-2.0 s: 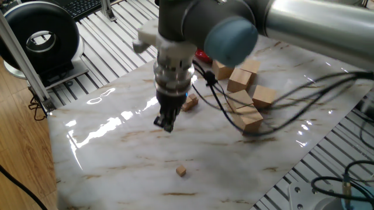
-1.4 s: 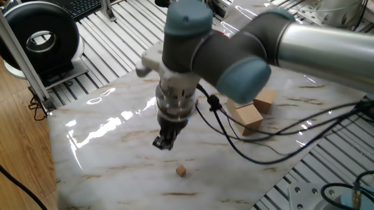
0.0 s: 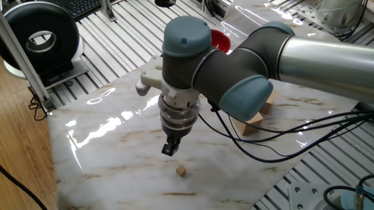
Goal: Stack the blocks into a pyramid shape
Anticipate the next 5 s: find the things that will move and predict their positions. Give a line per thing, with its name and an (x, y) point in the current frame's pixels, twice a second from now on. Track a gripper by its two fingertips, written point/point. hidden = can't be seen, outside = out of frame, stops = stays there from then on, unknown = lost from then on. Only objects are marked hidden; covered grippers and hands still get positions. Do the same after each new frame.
gripper: (174, 149)/(174, 148) (173, 151)/(173, 151) (171, 153)/(172, 152) (169, 156)/(178, 147) (170, 160)/(180, 150) (175, 164)/(183, 156) (177, 170)/(185, 161) (176, 173)/(184, 163) (176, 172)/(184, 163) (179, 168)/(182, 164) (180, 164)/(181, 163)

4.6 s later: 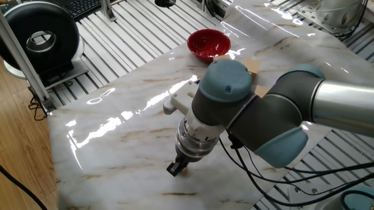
small wooden cube: (182, 170) (181, 163) (178, 149) (179, 141) (180, 137) (175, 133) (170, 130) (168, 125) (169, 116) (173, 104) (180, 93)
gripper: (179, 168)/(182, 164) (180, 163)/(180, 162) (177, 149)/(177, 149) (179, 136)/(179, 136) (180, 136)/(180, 136) (173, 132)/(173, 132) (166, 128)/(166, 127) (166, 125)/(166, 125) (167, 114)/(167, 114) (170, 103)/(170, 103) (179, 94)/(179, 94)

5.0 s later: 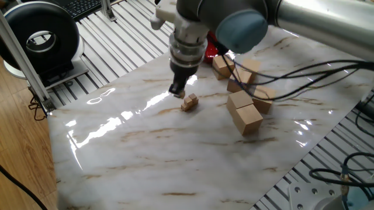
small wooden cube: (180, 93) (188, 87) (189, 86) (189, 85) (188, 83) (188, 86) (188, 94) (189, 96) (191, 93) (192, 93) (192, 96)
gripper: (178, 94)/(178, 94) (186, 87)/(186, 87) (186, 88)/(186, 87) (185, 86)/(185, 86) (186, 82)/(186, 81) (183, 89)/(183, 89) (185, 95)/(185, 95) (186, 98)/(186, 97) (190, 93)/(189, 93) (192, 94)/(191, 93) (192, 98)/(192, 98)

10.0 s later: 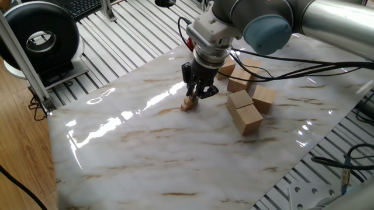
gripper: (193, 100)/(189, 96) (192, 101)/(187, 95) (192, 101)/(185, 95) (192, 101)/(185, 94) (192, 101)/(185, 94) (192, 100)/(185, 92) (190, 98)/(183, 90) (185, 99)/(178, 92) (183, 102)/(177, 95) (184, 103)/(178, 96) (185, 103)/(180, 97)

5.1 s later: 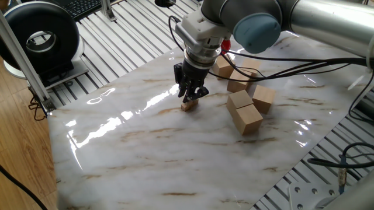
gripper: (185, 103)/(180, 97) (185, 103)/(180, 97) (186, 105)/(181, 99) (187, 105)/(183, 101) (188, 105)/(184, 100) (188, 104)/(184, 100) (183, 104)/(180, 99) (174, 94)/(174, 94) (171, 88)/(171, 88) (174, 78)/(174, 78) (179, 86)/(179, 86)

